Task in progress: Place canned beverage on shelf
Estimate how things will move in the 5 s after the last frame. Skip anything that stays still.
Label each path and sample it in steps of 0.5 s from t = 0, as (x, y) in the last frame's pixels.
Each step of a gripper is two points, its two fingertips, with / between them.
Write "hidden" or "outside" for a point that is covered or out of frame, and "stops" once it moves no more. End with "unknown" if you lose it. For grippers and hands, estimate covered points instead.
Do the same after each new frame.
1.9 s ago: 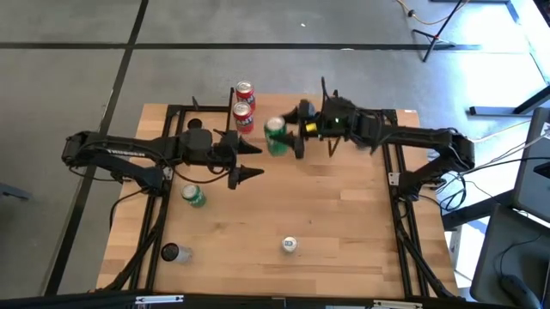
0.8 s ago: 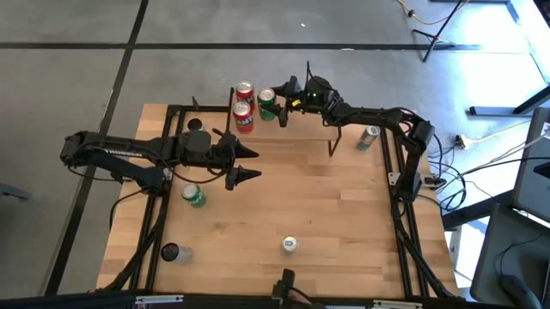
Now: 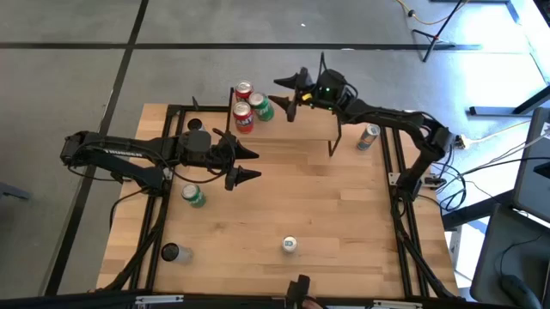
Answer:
green soda can: (193, 196) (193, 196) (193, 196) (193, 196) (193, 196) (193, 196) (193, 196) (193, 196) (195, 196) (200, 197) (225, 186)
robot's left gripper: (259, 157)/(261, 174) (259, 158)/(261, 174) (251, 154)/(255, 169) (200, 168)/(213, 179) (208, 165)/(221, 176) (216, 160)/(228, 170) (216, 163)/(227, 173) (184, 185)/(200, 195) (182, 190)/(198, 200) (187, 190)/(198, 198) (213, 179)/(220, 190)
robot's right gripper: (269, 95)/(275, 81) (273, 102)/(278, 90) (288, 109)/(292, 96) (285, 140)/(286, 125) (277, 127)/(283, 112) (262, 107)/(270, 93) (263, 108)/(270, 93) (278, 133)/(282, 118) (276, 142)/(280, 127) (277, 142)/(281, 126) (294, 140)/(297, 123)

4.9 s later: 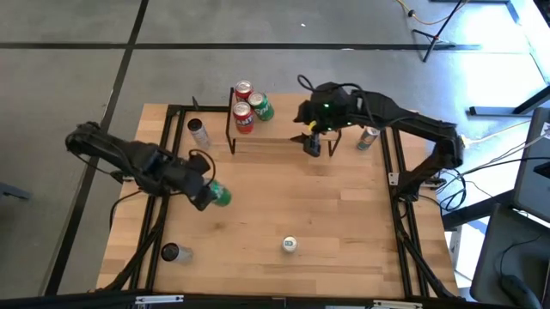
green soda can: (217, 192) (259, 159) (263, 136) (264, 123) stops
robot's left gripper: (206, 185)/(214, 195) (248, 149)/(255, 162) (264, 120)/(271, 132) (257, 111)/(263, 123) (257, 110)/(262, 123) (257, 109)/(263, 122) (257, 109)/(263, 123) (257, 109)/(263, 123) (257, 107)/(263, 123) (255, 107)/(261, 124) (255, 97)/(263, 115)
robot's right gripper: (291, 139)/(295, 122) (306, 139)/(310, 124) (312, 134)/(315, 120) stops

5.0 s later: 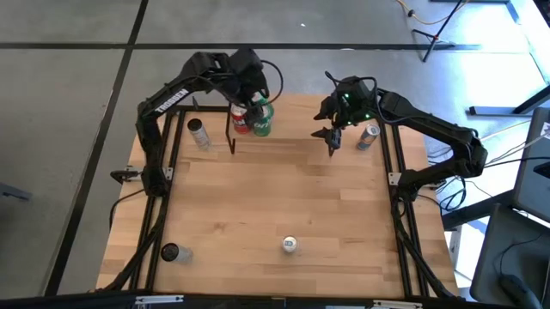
slim blue and silver can: (368, 137) (368, 137) (368, 137) (368, 137) (368, 137) (368, 137) (367, 136) (328, 136) (289, 136) (278, 134) (273, 132)
robot's left gripper: (255, 97)/(263, 115) (250, 98)/(257, 117) (234, 108)/(242, 126) (236, 119)/(243, 135) (239, 121)/(246, 137) (239, 122)/(246, 138) (239, 121)/(246, 138) (242, 127)/(247, 143) (258, 128)/(259, 137) (261, 136)/(261, 136) (262, 135)/(262, 135)
robot's right gripper: (312, 134)/(315, 120) (335, 121)/(341, 107) (358, 115)/(370, 107) (374, 120)/(389, 115) (368, 127)/(382, 122) (365, 135)/(379, 130) (365, 137)/(374, 133) (350, 148)/(355, 143) (294, 139)/(294, 130) (281, 136)/(281, 126) (278, 135)/(278, 125)

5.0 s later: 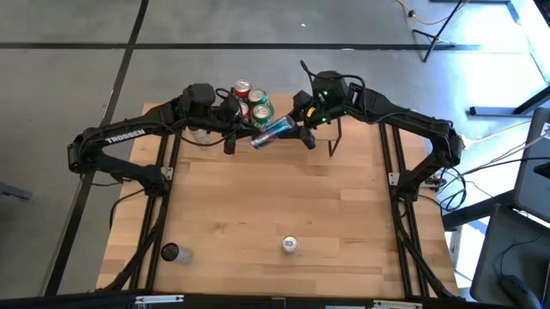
slim blue and silver can: (273, 132) (281, 120) (305, 155) (315, 173) (315, 175) (315, 175) (315, 175) (313, 175) (311, 171) (304, 142) (293, 103)
robot's left gripper: (262, 135)/(262, 135) (255, 129)/(255, 130) (244, 129)/(244, 129) (244, 129)/(244, 129) (244, 131)/(244, 131) (244, 131)/(244, 131) (244, 131)/(244, 131) (244, 132)/(244, 133) (244, 131)/(244, 131) (244, 130)/(244, 130) (244, 125)/(244, 125)
robot's right gripper: (278, 135)/(278, 125) (285, 125)/(286, 115) (314, 159)/(315, 149) (319, 177)/(321, 168) (318, 180)/(321, 167) (327, 180)/(330, 165) (323, 180)/(330, 169) (315, 180)/(320, 167) (302, 178)/(306, 166) (297, 140)/(300, 130) (282, 100)/(287, 91)

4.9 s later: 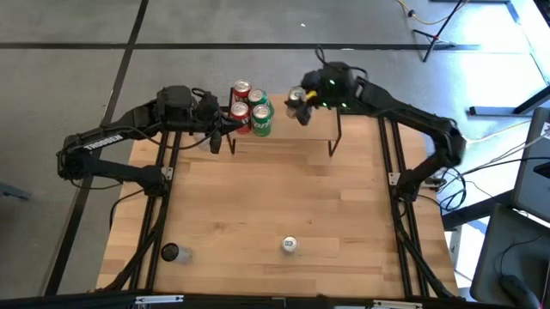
slim blue and silver can: (295, 102) (288, 105) (284, 107) stops
slim silver can: (290, 245) (290, 245) (290, 245) (290, 245) (290, 245) (290, 245) (290, 245) (291, 245) (292, 229) (288, 175) (284, 145)
robot's left gripper: (244, 125)/(244, 125) (244, 123)/(244, 123) (244, 122)/(244, 122) (245, 122)/(245, 122) (262, 166)/(262, 166) (266, 224)/(266, 224) (269, 243)/(269, 243) (281, 247)/(281, 248) (277, 236)/(277, 236) (255, 202)/(255, 202) (233, 170)/(233, 171)
robot's right gripper: (286, 101)/(292, 92) (274, 103)/(280, 95) (273, 105)/(281, 92) (290, 106)/(299, 90) (311, 187)/(312, 169) (318, 243)/(315, 223) (297, 255)/(295, 234) (286, 255)/(285, 235) (284, 245)/(284, 232) (278, 180)/(280, 167) (276, 132)/(280, 122)

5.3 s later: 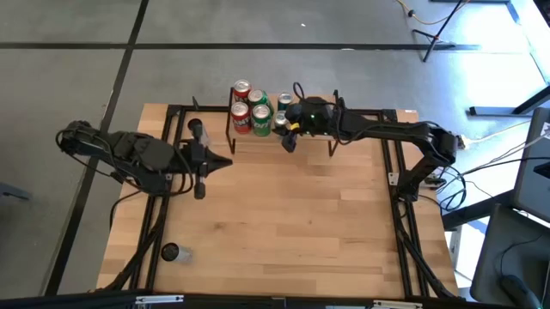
white can with black top: (199, 134) (199, 134) (199, 134) (199, 134) (199, 134) (199, 134) (199, 134) (199, 134) (199, 134) (199, 136) (222, 163)
robot's left gripper: (233, 162)/(233, 163) (234, 156)/(234, 156) (234, 155)/(234, 156) (234, 156)/(234, 156) (234, 153)/(234, 154) (209, 117)/(221, 126) (196, 121)/(211, 125) (188, 124)/(203, 126) (194, 134)/(208, 136) (202, 135)/(209, 138) (218, 160)/(222, 165)
robot's right gripper: (273, 129)/(277, 120) (274, 126)/(280, 115) (274, 125)/(281, 113) (273, 121)/(282, 106) (275, 109)/(283, 93) (304, 133)/(309, 117) (313, 141)/(317, 124) stops

